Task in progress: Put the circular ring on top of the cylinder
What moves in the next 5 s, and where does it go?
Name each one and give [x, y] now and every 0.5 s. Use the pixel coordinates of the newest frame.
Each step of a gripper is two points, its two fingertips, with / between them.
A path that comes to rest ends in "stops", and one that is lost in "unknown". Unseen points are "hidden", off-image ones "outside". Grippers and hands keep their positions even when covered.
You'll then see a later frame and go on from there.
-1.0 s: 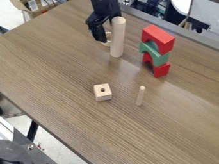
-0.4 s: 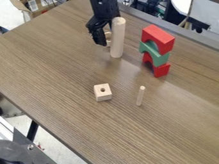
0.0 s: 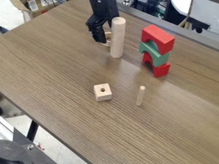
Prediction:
wooden ring: [109, 39] [109, 39] [110, 38] [112, 36] [112, 35] [115, 23] hidden hidden hidden hidden [116, 0]
black robot gripper: [102, 42]/[117, 32] [102, 41]/[116, 31] [104, 42]/[116, 33] [106, 41]/[115, 34] [106, 40]/[115, 33] [108, 28]/[119, 21] outside outside outside outside [107, 3]/[121, 0]

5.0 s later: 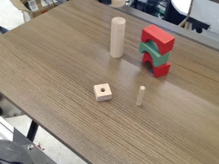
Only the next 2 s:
wooden ring: [116, 0] [120, 7] [121, 9] [121, 10] [120, 13]
black robot gripper: [107, 3]/[121, 0] [111, 11]/[124, 3] [112, 13]/[125, 5] [112, 14]/[125, 6] [111, 18]/[124, 9]

